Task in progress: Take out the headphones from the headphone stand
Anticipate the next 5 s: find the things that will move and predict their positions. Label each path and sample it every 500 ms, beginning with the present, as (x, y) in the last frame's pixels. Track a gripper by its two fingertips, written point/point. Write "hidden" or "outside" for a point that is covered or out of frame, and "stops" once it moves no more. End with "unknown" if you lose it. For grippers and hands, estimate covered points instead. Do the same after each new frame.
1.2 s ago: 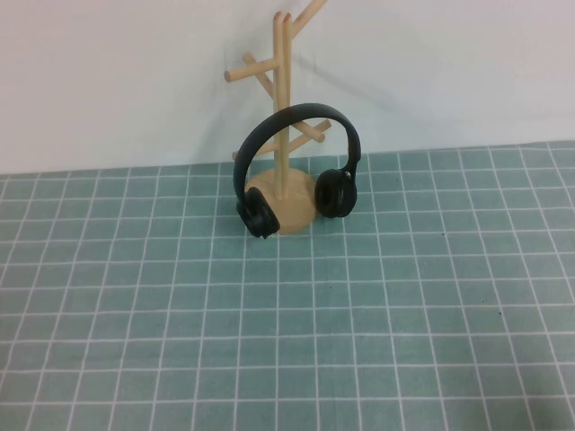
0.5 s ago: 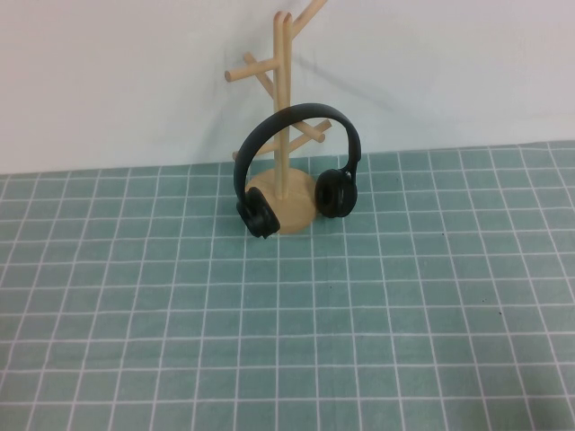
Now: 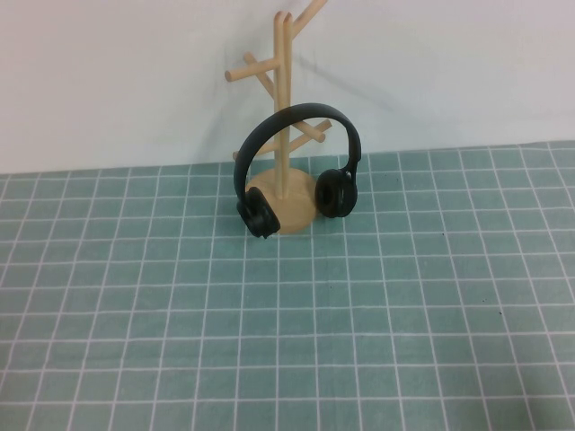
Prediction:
black headphones: (297, 170) (297, 170) (297, 170) (297, 170) (297, 170) (297, 170) (295, 169) (294, 168) (294, 168) (295, 168) (280, 182)
robot's right gripper: outside outside outside (473, 239)/(473, 239) (287, 155)/(319, 165) (236, 128)/(270, 147) (239, 125)/(271, 142) (228, 126)/(258, 142) (238, 132)/(242, 134) (235, 84)/(236, 84) (199, 159)/(205, 160)

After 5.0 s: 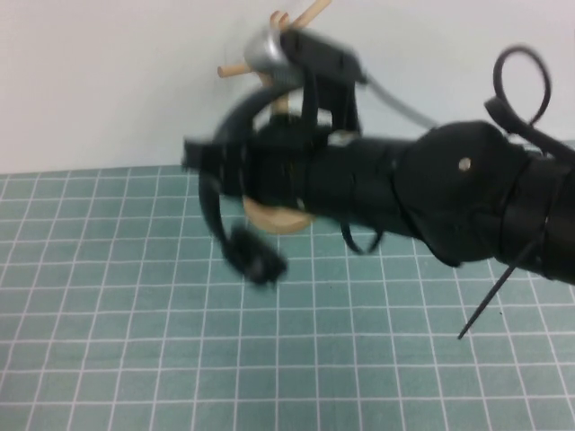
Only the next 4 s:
black headphones: (280, 182) (326, 268) (354, 310) (355, 297) stops
robot's right gripper: (199, 159)/(205, 160) (273, 291)/(279, 292) (275, 277)/(281, 278) (283, 269)/(312, 271) (411, 285)/(412, 284) (492, 255)/(492, 255) outside outside outside

